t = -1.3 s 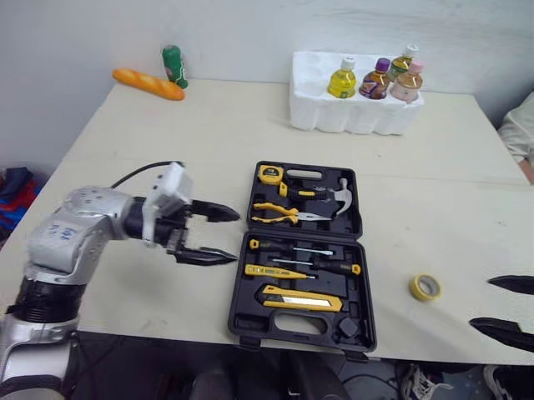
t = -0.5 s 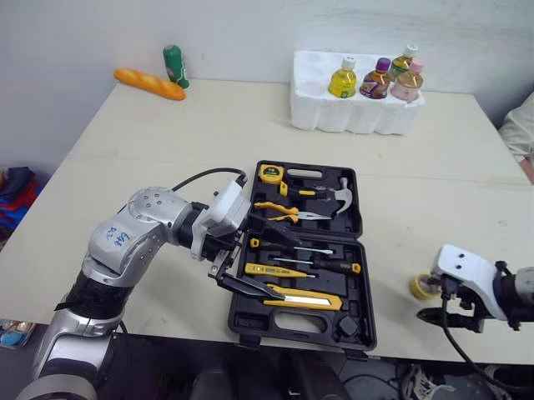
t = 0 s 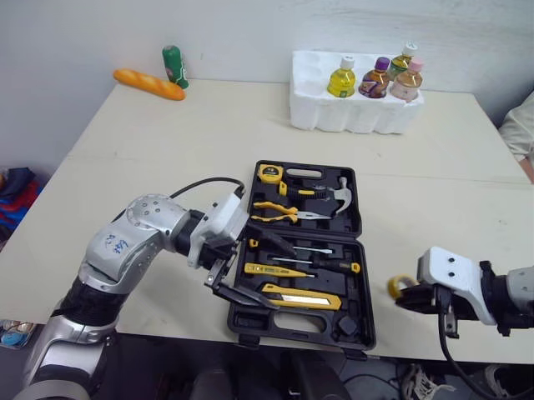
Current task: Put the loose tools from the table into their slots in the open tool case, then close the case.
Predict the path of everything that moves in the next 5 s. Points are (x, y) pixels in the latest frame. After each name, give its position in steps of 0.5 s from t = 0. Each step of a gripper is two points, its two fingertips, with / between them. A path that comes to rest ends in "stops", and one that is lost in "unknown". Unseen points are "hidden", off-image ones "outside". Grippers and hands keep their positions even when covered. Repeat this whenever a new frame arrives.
yellow tape roll: (403, 288) (385, 300) (366, 311) (348, 323) (348, 323) (355, 328) (357, 327) (356, 325) (353, 323) stops
left gripper: (297, 255)/(279, 308) (294, 259)/(275, 313) (290, 263)/(271, 317) (287, 267)/(266, 322) (282, 255)/(264, 306) (224, 231)/(224, 237) (248, 225)/(248, 233) (260, 217)/(260, 224) (263, 206)/(265, 214) stops
right gripper: (400, 292)/(395, 302) (380, 301)/(377, 310) (360, 311)/(358, 319) (340, 321)/(339, 327) (339, 318)/(337, 325) (381, 239)/(380, 243) (372, 241)/(372, 246) (366, 231)/(366, 237) (361, 213)/(361, 218) (357, 203)/(357, 209) (355, 205)/(356, 211)

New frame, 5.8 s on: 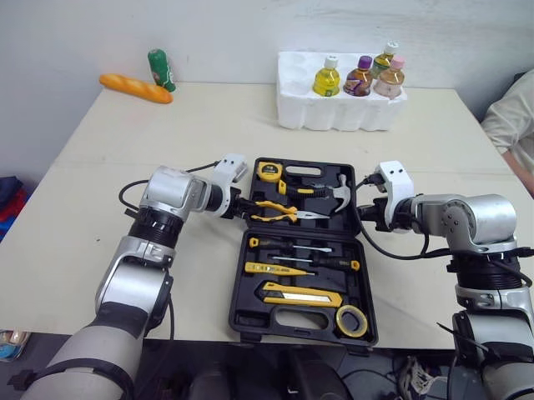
yellow tape roll: (351, 322) (348, 286) (338, 286) (333, 290) (341, 294) (342, 292) (344, 292) (354, 300) (360, 322) (358, 323) (363, 327)
black plastic tool case: (304, 255) (309, 206) (310, 209) (303, 210) (303, 228) (303, 232) (304, 232) (307, 238) (307, 258) stops
left gripper: (259, 207)/(260, 213) (259, 173)/(259, 179) (251, 176)/(253, 182) (182, 191)/(200, 209) (190, 193)/(211, 213) (221, 199)/(229, 209) (246, 202)/(248, 207) (251, 213)/(251, 219) (243, 230)/(244, 237) (208, 222)/(219, 232) (255, 202)/(258, 209)
right gripper: (352, 209)/(353, 215) (363, 182)/(361, 193) (369, 190)/(364, 201) (427, 211)/(398, 249) (434, 206)/(398, 243) (403, 222)/(391, 234) (373, 222)/(371, 227) (358, 219)/(357, 224) (366, 232)/(362, 238) (396, 228)/(380, 243) (350, 203)/(350, 210)

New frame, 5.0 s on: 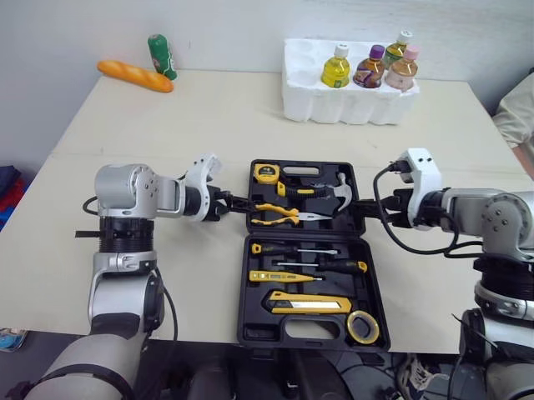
yellow tape roll: (363, 327) (361, 324) (359, 322) (359, 322) (359, 317) (359, 296) (355, 291) hidden hidden hidden hidden
black plastic tool case: (309, 259) (307, 258) (306, 258) (306, 258) (309, 252) (313, 222) (318, 213) (310, 237) (303, 261) (306, 260) (314, 255)
left gripper: (255, 202)/(258, 209) (257, 205)/(260, 211) (259, 207)/(262, 213) (257, 208)/(259, 214) (256, 206)/(257, 213) (259, 186)/(261, 193) (250, 181)/(254, 188) (226, 192)/(230, 199) (201, 204)/(206, 210) (249, 181)/(251, 185) (264, 201)/(266, 205)
right gripper: (350, 203)/(350, 210) (350, 207)/(350, 213) (350, 210)/(351, 217) (345, 210)/(345, 217) (344, 206)/(345, 213) (359, 186)/(358, 195) (379, 193)/(373, 204) (371, 257)/(367, 269) (364, 320)/(360, 335) (347, 333)/(346, 339) (358, 304)/(357, 310)

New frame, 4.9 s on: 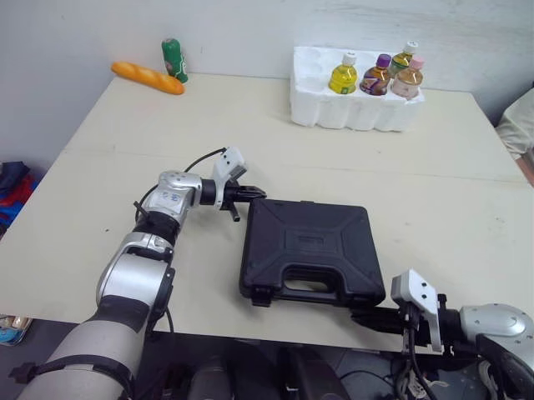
black plastic tool case: (310, 252) (330, 264) (330, 264) (330, 264) (326, 264) (324, 267) (324, 266) (325, 266) (320, 259) (327, 259) (326, 259)
left gripper: (264, 192)/(266, 196) (264, 238)/(264, 242) (336, 230)/(336, 235) (376, 233)/(374, 238) (379, 238)/(377, 242) (360, 240)/(357, 244) (335, 287)/(331, 292) (330, 319)/(325, 324) (330, 312)/(325, 316) (338, 280)/(335, 285) (338, 294)/(333, 298)
right gripper: (351, 311)/(350, 317) (383, 278)/(381, 283) (401, 277)/(400, 282) (404, 269)/(403, 273) (396, 262)/(396, 266) (394, 278)/(394, 282) (371, 327)/(371, 331) (348, 337)/(347, 342) (343, 322)/(342, 327) (362, 337)/(361, 342) (356, 323)/(355, 328)

